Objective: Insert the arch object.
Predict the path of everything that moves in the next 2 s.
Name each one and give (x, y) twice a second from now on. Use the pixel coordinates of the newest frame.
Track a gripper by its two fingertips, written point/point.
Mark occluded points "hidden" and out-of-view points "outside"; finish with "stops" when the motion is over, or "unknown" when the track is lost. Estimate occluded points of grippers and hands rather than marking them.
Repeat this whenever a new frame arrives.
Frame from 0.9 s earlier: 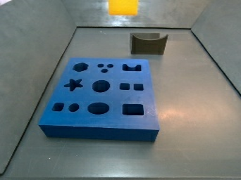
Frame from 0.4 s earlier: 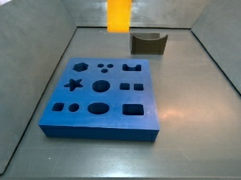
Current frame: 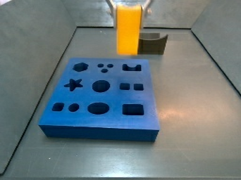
yellow arch block: (128, 30) (132, 51) (133, 50) (133, 53) (132, 64)
robot gripper: (115, 28)/(142, 29) (120, 49)/(144, 50) (121, 48)/(145, 49) (121, 51)/(145, 52) (122, 64)/(143, 65)

